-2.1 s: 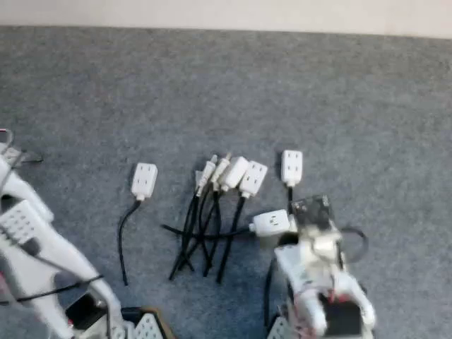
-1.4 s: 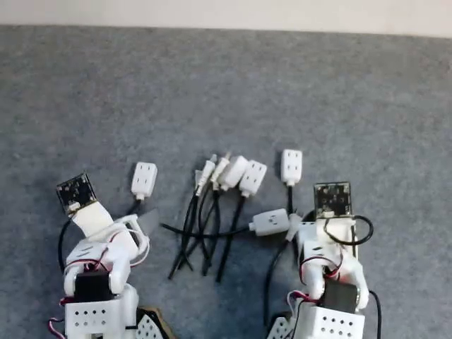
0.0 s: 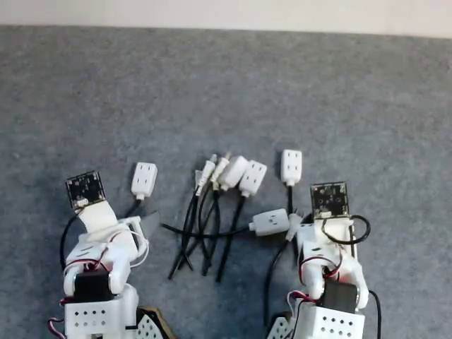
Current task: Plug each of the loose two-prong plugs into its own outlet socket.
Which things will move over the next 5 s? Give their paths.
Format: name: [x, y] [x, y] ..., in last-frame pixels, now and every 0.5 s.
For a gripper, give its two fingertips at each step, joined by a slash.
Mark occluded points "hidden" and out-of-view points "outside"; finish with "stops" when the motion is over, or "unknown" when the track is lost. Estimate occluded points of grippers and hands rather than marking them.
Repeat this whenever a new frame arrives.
white socket with curved black cord: [144, 181] [144, 181] [144, 181] [144, 181] [145, 177] [149, 164] [145, 174] [139, 182] [141, 195] [172, 237] [184, 261]
left gripper: [127, 220]/[159, 212] [117, 193]/[150, 191] [106, 166]/[141, 169] [121, 187]/[150, 191] [130, 185]/[159, 191] [137, 169]/[160, 174] [131, 174]/[154, 178] [125, 180]/[149, 185] [130, 195]/[152, 202] [165, 228]/[182, 247] [179, 250]/[193, 271]
right gripper: [304, 230]/[323, 233] [302, 222]/[327, 224] [300, 215]/[331, 215] [286, 229]/[315, 226] [284, 234]/[311, 230] stops

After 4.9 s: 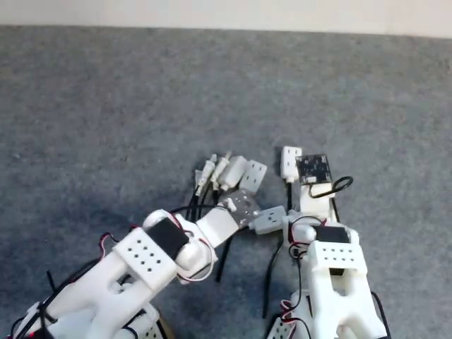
white socket with curved black cord: [181, 260] [199, 265] [161, 189] [147, 161] [178, 218] [203, 232] [206, 182] [179, 188] [170, 202] [174, 228] [183, 241]
white socket with black cord: [268, 220] [268, 219] [249, 219] [246, 219] [246, 219] [247, 218] [259, 162] [255, 154] [255, 161] stops
white socket with black cord: [252, 179] [252, 179] [251, 177] [251, 177] [251, 177] [250, 174] [255, 150] [255, 157] stops
white socket with black cord: [233, 173] [233, 172] [230, 146] [225, 133] [225, 133] [225, 133] hidden [227, 131] stops
white plug with black cord: [294, 222] [294, 222] [293, 220] [293, 220] [293, 220] [293, 220] [294, 206] [295, 213] stops
white plug with black cord: [207, 172] [205, 168] [213, 118] [215, 110] [215, 110] [215, 110] [218, 103] [216, 107] stops
white plug with black cord: [220, 168] [222, 164] [223, 130] [228, 119] [228, 119] [228, 119] [230, 111] [230, 117] stops
white plug with black cord: [199, 182] [198, 180] hidden [187, 122] [187, 122] [187, 122] [190, 114] hidden [189, 121] stops
white plug with black cord: [218, 179] [219, 177] hidden [188, 147] [188, 147] [188, 147] hidden hidden hidden [187, 142] [187, 142]
left gripper: [175, 249]/[189, 270] [194, 254]/[208, 275] [154, 180]/[171, 199] [139, 152]/[158, 168] [173, 207]/[187, 227] [199, 220]/[213, 242] [205, 169]/[220, 188] [178, 174]/[194, 191] [167, 190]/[182, 208] [170, 217]/[184, 236] [171, 224]/[185, 243]

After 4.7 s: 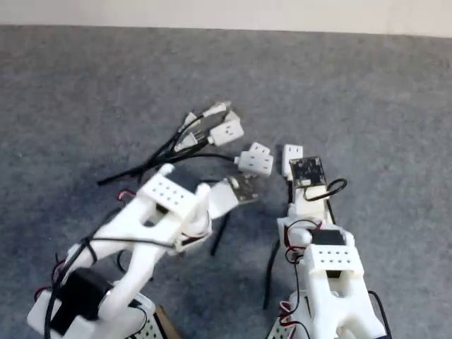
white socket with curved black cord: [179, 242] [185, 241] [191, 241] [196, 240] stops
left gripper: [175, 230]/[188, 251] [168, 220]/[184, 238] [160, 210]/[180, 225] [146, 198]/[168, 208] [117, 187]/[136, 177] stops
right gripper: [280, 233]/[307, 230] [281, 233]/[309, 230] [283, 233]/[311, 230] [287, 228]/[315, 225] [291, 210]/[320, 208] [269, 227]/[297, 222] [279, 225]/[306, 222] [278, 222]/[306, 219] [275, 222]/[303, 219] [278, 223]/[305, 220] [279, 220]/[305, 217]

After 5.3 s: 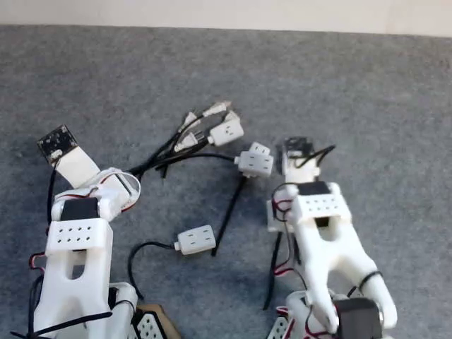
left gripper: [117, 189]/[136, 179] [117, 189]/[136, 179] [118, 189]/[136, 180] [118, 190]/[136, 181] [118, 190]/[136, 181] [118, 190]/[136, 181] [118, 190]/[136, 181] [112, 191]/[140, 182] [104, 193]/[144, 184] [103, 198]/[152, 190] [114, 207]/[167, 202]
right gripper: [275, 220]/[299, 216] [278, 220]/[297, 217] [299, 201]/[314, 199] [311, 192]/[325, 189] [312, 198]/[324, 190] [312, 201]/[323, 192] [313, 203]/[325, 194] [274, 214]/[285, 205] [225, 227]/[235, 218] [194, 235]/[204, 227] [191, 237]/[200, 228]

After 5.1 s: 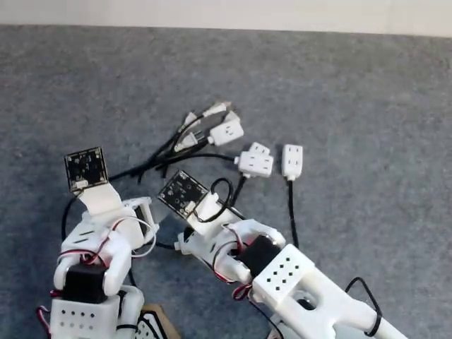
white plug with black cord: hidden hidden hidden [196, 203] [203, 213] hidden hidden hidden hidden hidden hidden
left gripper: [117, 208]/[169, 205] [120, 210]/[176, 205] [124, 211]/[183, 205] [127, 212]/[189, 205] [123, 211]/[184, 199] [133, 212]/[194, 210] [134, 213]/[194, 211] [130, 213]/[188, 207] [112, 210]/[159, 188] [105, 208]/[147, 181] [105, 208]/[148, 181]
right gripper: [191, 237]/[200, 229] [192, 229]/[201, 220] [194, 220]/[202, 211] [195, 212]/[203, 202] [198, 221]/[207, 211] [194, 223]/[202, 213] [194, 224]/[202, 214] [193, 225]/[201, 215] [192, 226]/[198, 214] [188, 227]/[190, 214] [189, 232]/[187, 220]

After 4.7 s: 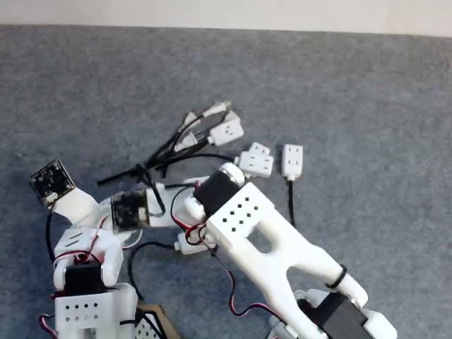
right gripper: [185, 227]/[185, 215] [192, 236]/[188, 224] [194, 236]/[190, 224] [196, 239]/[190, 228] [196, 241]/[190, 229] [195, 238]/[189, 227] [194, 239]/[188, 228] [196, 245]/[190, 234] [197, 246]/[191, 235] [195, 243]/[190, 232] [193, 241]/[189, 229]

